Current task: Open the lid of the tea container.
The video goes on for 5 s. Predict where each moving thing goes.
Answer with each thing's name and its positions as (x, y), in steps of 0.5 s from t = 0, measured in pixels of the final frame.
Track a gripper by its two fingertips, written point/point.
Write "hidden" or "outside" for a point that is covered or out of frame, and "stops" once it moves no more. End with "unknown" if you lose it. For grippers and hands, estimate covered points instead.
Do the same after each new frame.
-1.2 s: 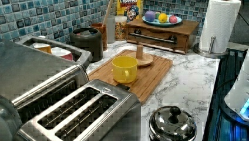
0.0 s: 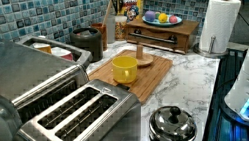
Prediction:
black robot gripper: (118, 11)/(142, 9) (125, 25)/(146, 24) (128, 35)/(148, 34) (127, 37)/(147, 37) (130, 45)/(149, 45) (132, 53)/(151, 52) (133, 57)/(151, 56) (132, 57)/(146, 56) (133, 55)/(141, 54) (134, 55)/(142, 54) (136, 53)/(144, 52)

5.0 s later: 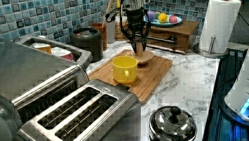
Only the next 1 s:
round wooden lid with peg handle: (140, 54) (131, 41) (126, 22)
black robot gripper: (136, 53)/(144, 52) (127, 40)/(136, 39) (122, 20)/(131, 19)

